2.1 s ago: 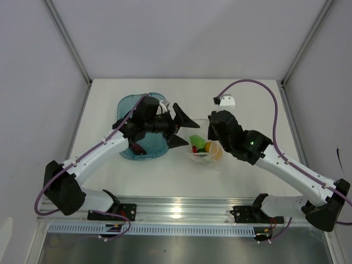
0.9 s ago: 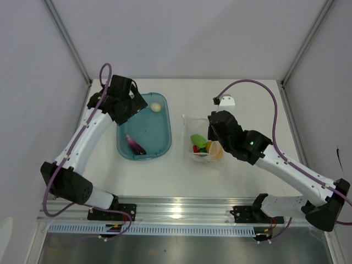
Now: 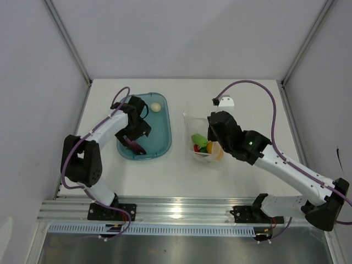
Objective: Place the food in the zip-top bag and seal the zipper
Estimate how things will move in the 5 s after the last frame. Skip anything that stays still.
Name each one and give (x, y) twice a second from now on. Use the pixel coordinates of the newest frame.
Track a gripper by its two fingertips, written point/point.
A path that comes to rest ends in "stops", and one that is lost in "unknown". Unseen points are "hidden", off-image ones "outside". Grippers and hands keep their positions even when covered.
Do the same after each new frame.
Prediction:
purple eggplant: (136, 146) (136, 146) (136, 146) (138, 145) (149, 133) (170, 107) (178, 125) (188, 142) (189, 147) (194, 146) (197, 146)
robot's left gripper: (131, 148)/(145, 137) (130, 153)/(143, 141) (132, 155)/(144, 144) (138, 151)/(142, 148) (144, 136)/(150, 131) (171, 117)/(175, 116) (184, 138)/(185, 133) (189, 152)/(192, 145) (188, 155)/(193, 148) (190, 147)/(200, 130) (173, 133)/(186, 122)

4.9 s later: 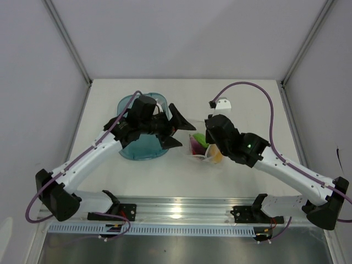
robot's left gripper: (183, 144)/(195, 129) (149, 112)/(165, 105) (141, 92)/(158, 87) (146, 103)/(159, 93) (155, 117)/(164, 104) (154, 120)/(160, 107) (147, 117)/(154, 104) (149, 117)/(156, 105) (154, 118)/(163, 108) stops

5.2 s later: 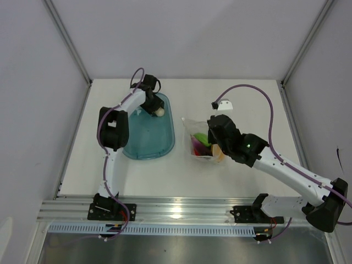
cream egg: (159, 112) (156, 115) (170, 118) (189, 133) (195, 149) (196, 153) (196, 154) (196, 155) (197, 154) (197, 156) (195, 154)
red chili pepper: (197, 153) (197, 153) (197, 153) (197, 153) (198, 154) hidden hidden hidden hidden (202, 162) hidden
robot's left gripper: (157, 116)/(162, 110) (153, 120)/(159, 114) (170, 118)/(175, 114) (189, 131)/(195, 131) (187, 139)/(200, 137) (174, 130)/(190, 129) (170, 119)/(186, 116) (187, 127)/(197, 122) (192, 125)/(192, 125) (189, 128)/(189, 128) (188, 122)/(188, 122)
robot's right gripper: (211, 130)/(211, 130) (210, 130)/(210, 130) (209, 131)/(209, 131) (209, 130)/(209, 130) (210, 130)/(210, 130) (211, 130)/(211, 130) (210, 131)/(210, 131) (210, 131)/(210, 131) (210, 131)/(210, 131) (205, 142)/(222, 139) (189, 175)/(206, 162)

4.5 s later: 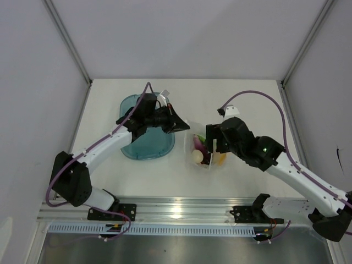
purple eggplant: (200, 148) (197, 146) (196, 145) (196, 146) (197, 151) (200, 153) (200, 155) stops
cream egg: (197, 156) (194, 153) (194, 152) (194, 151) hidden (207, 142) (207, 146) (208, 145) stops
green vegetable: (203, 141) (200, 139) (198, 137) (198, 138) (197, 143) (193, 144) (193, 145) (196, 142) stops
orange food piece: (219, 156) hidden hidden hidden hidden (217, 148) (217, 154) (218, 157) (218, 158) stops
robot's left gripper: (189, 127)/(189, 127) (188, 122)/(188, 122) (188, 122)/(188, 122) (187, 122)/(187, 122) (184, 122)/(184, 122) (183, 136)/(183, 136) (175, 139)/(187, 137) (163, 127)/(178, 121) (179, 123)/(186, 125) (181, 124)/(184, 132) (182, 130)/(183, 138)
robot's right gripper: (205, 143)/(223, 140) (189, 175)/(207, 162) (197, 167)/(215, 157) (202, 162)/(205, 160) (211, 151)/(211, 151) (221, 146)/(221, 146) (220, 150)/(220, 150) (221, 153)/(221, 153) (219, 154)/(219, 154) stops

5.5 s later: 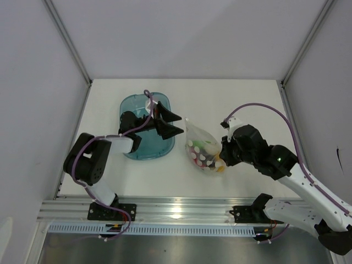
purple eggplant: (202, 156) (202, 156) (202, 157) (200, 159) (198, 160) (194, 166) stops
cream egg: (211, 148) (211, 148) (211, 149) (210, 149) (206, 148) (203, 156) (202, 157) stops
clear zip-top bag with white dots: (204, 148) (204, 148) (204, 150) (203, 152) (201, 151) (200, 160) (200, 160) (200, 160) (200, 160) (200, 161) (201, 163)
green vegetable: (199, 145) (199, 145) (198, 145) (196, 147) (191, 149) (185, 153) (184, 155) stops
orange food piece: (219, 162) (219, 162) (220, 162) (220, 161) (217, 156) (209, 161) stops
red chili pepper: (199, 162) (199, 162) (199, 163) (200, 165) (201, 166) (191, 171) stops
robot's left gripper: (181, 118)/(183, 129) (188, 111)/(189, 123) (193, 121)/(191, 130) (189, 137)/(189, 138) (189, 140)/(189, 140) (196, 143)/(196, 143) (194, 145)/(194, 145) (193, 145)/(193, 145) (193, 145)/(193, 145) (192, 145)/(192, 145) (190, 144)/(190, 149)
robot's right gripper: (220, 155)/(220, 155) (219, 156)/(219, 156) (219, 156)/(219, 156) (221, 154)/(221, 154) (213, 142)/(230, 136) (191, 138)/(205, 125) (188, 140)/(194, 132) (185, 141)/(190, 135) (188, 140)/(190, 138) (193, 138)/(193, 138) (195, 144)/(195, 144)

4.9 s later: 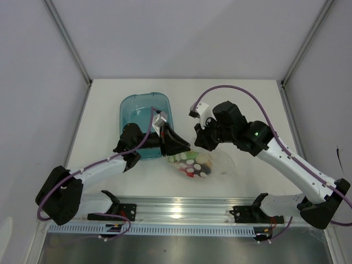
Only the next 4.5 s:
robot's left gripper: (190, 145)/(190, 148) (192, 143)/(192, 146) (193, 145)/(193, 150) (194, 149)/(194, 149) (190, 142)/(190, 142) (192, 140)/(191, 145) (195, 141)/(195, 147) (193, 148)/(193, 157) (197, 154)/(197, 154) (192, 145)/(192, 145)
robot's right gripper: (196, 143)/(196, 143) (193, 147)/(193, 147) (193, 147)/(193, 147) (192, 147)/(192, 147) (194, 148)/(194, 148) (196, 152)/(196, 152) (194, 151)/(194, 151) stops

